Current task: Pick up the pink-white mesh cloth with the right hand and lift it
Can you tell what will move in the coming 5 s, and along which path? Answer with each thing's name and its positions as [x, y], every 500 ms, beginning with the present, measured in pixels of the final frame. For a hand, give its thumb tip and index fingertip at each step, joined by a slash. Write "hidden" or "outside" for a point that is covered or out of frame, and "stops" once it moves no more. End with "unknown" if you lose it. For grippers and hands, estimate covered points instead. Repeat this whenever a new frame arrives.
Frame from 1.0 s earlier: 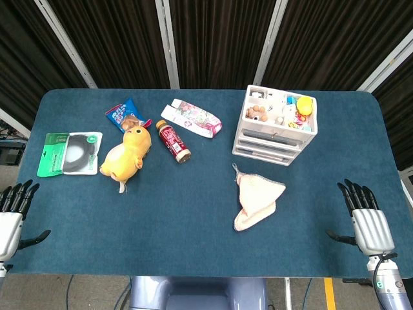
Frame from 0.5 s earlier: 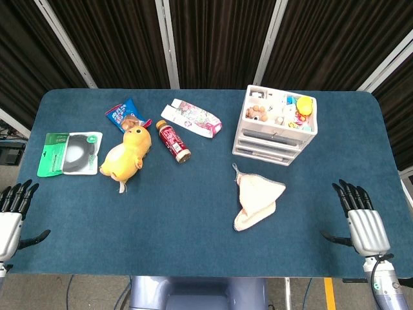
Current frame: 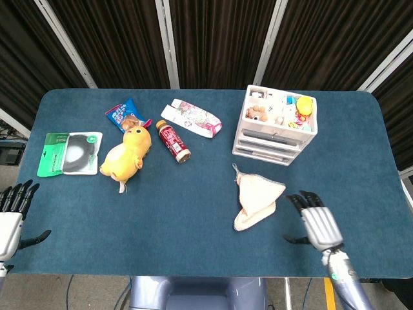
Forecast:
pink-white mesh cloth: [257, 198] [257, 199] [256, 200] [252, 214] [262, 201] [272, 187] [279, 176] [281, 178] [282, 176] [281, 178] [272, 179]
right robot hand: [283, 236]/[286, 196] [256, 225]/[257, 187] [249, 220]/[251, 186] [243, 212]/[248, 194] [254, 205]/[260, 184] [265, 192]/[275, 170] [272, 180]/[283, 159] [274, 181]/[285, 160] [276, 179]/[288, 157] [283, 186]/[294, 161] [296, 202]/[305, 168]

